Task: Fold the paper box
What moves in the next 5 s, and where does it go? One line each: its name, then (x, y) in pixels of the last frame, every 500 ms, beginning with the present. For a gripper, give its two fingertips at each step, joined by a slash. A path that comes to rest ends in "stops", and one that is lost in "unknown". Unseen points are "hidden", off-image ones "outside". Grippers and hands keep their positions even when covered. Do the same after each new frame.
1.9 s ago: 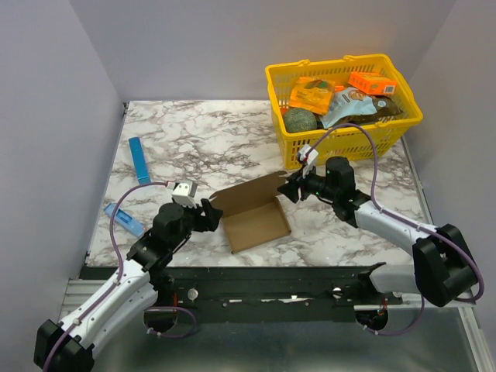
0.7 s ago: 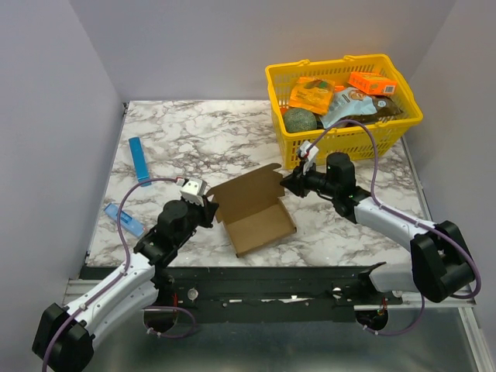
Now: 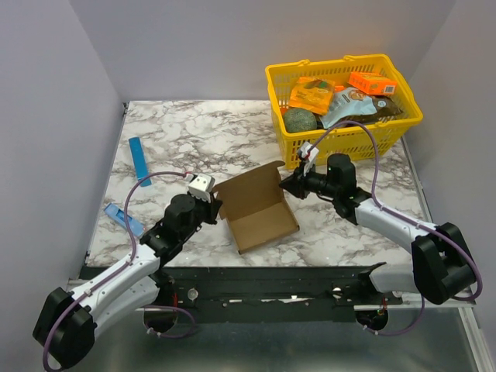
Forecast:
brown cardboard box: (257, 209) (258, 208) (270, 203) (272, 206) (274, 210) (277, 215) (273, 213) (266, 208) (265, 199) (263, 204) (263, 206)
robot's left gripper: (223, 201)/(223, 201) (226, 197)/(226, 197) (237, 194)/(237, 194) (242, 197)/(242, 197) (241, 205)/(241, 205) (242, 209)/(242, 209) (238, 206)/(238, 206) (225, 188)/(236, 195) (224, 186)/(239, 196) (222, 174)/(236, 185) (226, 177)/(236, 185)
robot's right gripper: (279, 185)/(280, 183) (279, 188)/(281, 186) (278, 189)/(279, 188) (280, 188)/(295, 173) (294, 183)/(311, 170) (298, 182)/(305, 174) (299, 181)/(299, 181) (300, 182)/(300, 182) (300, 182)/(300, 182) (297, 185)/(297, 185) (297, 187)/(297, 187)

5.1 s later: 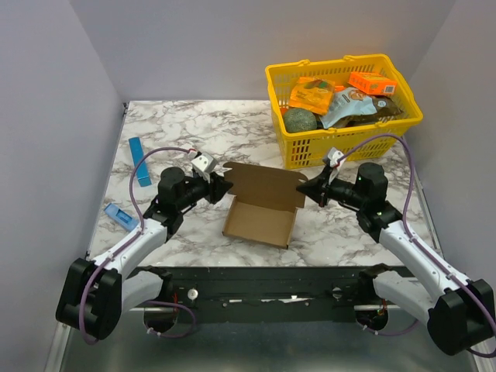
brown cardboard box: (263, 207) (263, 204) (268, 202) (272, 205) (274, 210) (276, 211) (278, 212) stops
robot's left gripper: (228, 179)/(234, 183) (231, 180)/(231, 180) (235, 184)/(235, 184) (240, 188)/(240, 188) (244, 196)/(244, 196) (245, 199)/(245, 199) (248, 203)/(248, 203) (250, 202)/(250, 202) stops
robot's right gripper: (297, 187)/(297, 187) (297, 186)/(297, 186) (298, 180)/(298, 180) (303, 177)/(303, 177) (305, 185)/(305, 185) (307, 187)/(307, 187) (308, 190)/(308, 190) stops

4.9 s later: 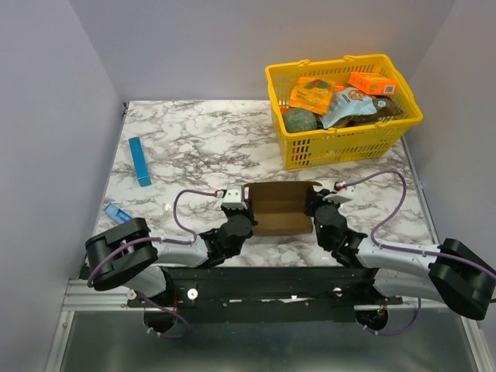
brown cardboard box: (281, 208) (279, 215) (278, 221) (277, 224) (276, 224) (276, 224) (276, 224) (279, 233) (280, 236) stops
robot's left gripper: (252, 200)/(252, 200) (254, 208)/(254, 208) (256, 223)/(256, 223) (254, 222)/(254, 222) (235, 219)/(252, 224) (223, 207)/(244, 218) (228, 194)/(248, 195) (236, 213)/(252, 213) (240, 218)/(253, 219) (239, 219)/(251, 221) (235, 219)/(251, 223)
robot's right gripper: (308, 191)/(308, 191) (307, 199)/(312, 200) (295, 217)/(311, 214) (285, 234)/(297, 222) (275, 196)/(292, 185) (270, 192)/(290, 188) (280, 207)/(298, 205) (285, 218)/(302, 217) (284, 218)/(304, 219) (293, 221)/(318, 224) (304, 238)/(325, 245)

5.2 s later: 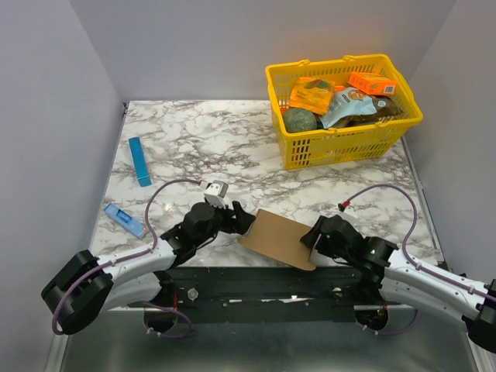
brown cardboard box: (279, 239) (277, 237) (272, 233) (265, 227) (264, 229) (262, 231) stops
robot's left gripper: (237, 211)/(255, 216) (243, 220)/(256, 223) (246, 221)/(249, 221) (236, 218)/(238, 218) (236, 219)/(237, 219) (236, 218)/(236, 218) (234, 217)/(235, 217) (233, 218)/(233, 218) (233, 219)/(233, 219) (232, 216)/(239, 216) (224, 215)/(239, 217)
robot's right gripper: (303, 239)/(317, 245) (302, 238)/(312, 243) (294, 231)/(303, 235) (284, 218)/(300, 223) (290, 230)/(301, 231) (284, 239)/(292, 240) (281, 242)/(288, 245) (289, 241)/(300, 243) (288, 243)/(294, 244) (289, 237)/(308, 238) (264, 238)/(280, 221)

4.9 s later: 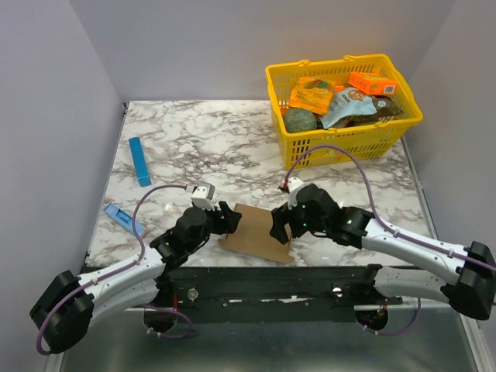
brown cardboard box: (260, 233) (260, 233) (261, 234) (260, 236) (259, 239) (258, 240) (260, 239) (263, 238) (268, 239) (272, 240) (274, 240)
robot's left gripper: (224, 211)/(241, 213) (226, 224)/(234, 225) (230, 223)/(235, 224) (231, 223)/(235, 223) (232, 222)/(234, 223) (233, 222)/(234, 222) (232, 221)/(235, 221) (211, 214)/(229, 213) (212, 220)/(230, 221) (223, 227)/(238, 231) (231, 226)/(242, 227)
robot's right gripper: (271, 233)/(288, 220) (254, 247)/(266, 228) (253, 248)/(264, 229) (248, 251)/(260, 230) (243, 254)/(257, 234) (243, 253)/(258, 236) (247, 247)/(260, 236) (249, 246)/(263, 235) (249, 249)/(269, 231) (260, 245)/(280, 230) (262, 249)/(281, 234)

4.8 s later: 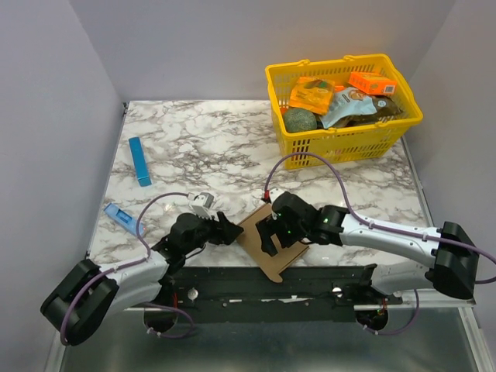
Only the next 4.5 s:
brown cardboard box: (274, 240) (275, 241) (281, 243) (286, 245) (286, 245) (286, 245) (286, 245) (287, 246) (283, 241) (272, 223)
robot's left gripper: (230, 225)/(243, 228) (233, 225)/(242, 226) (244, 227)/(244, 227) (241, 208)/(241, 208) (229, 216)/(242, 216) (240, 224)/(248, 221) (254, 226)/(259, 223) (258, 226)/(260, 225) (253, 225)/(254, 224) (249, 203)/(249, 203)
robot's right gripper: (263, 248)/(283, 234) (261, 248)/(280, 233) (260, 246)/(279, 232) (259, 239)/(279, 224) (258, 240)/(279, 225) (258, 237)/(279, 223) (259, 237)/(280, 223) (260, 238)/(281, 224) (258, 239)/(280, 224) (246, 238)/(267, 222)

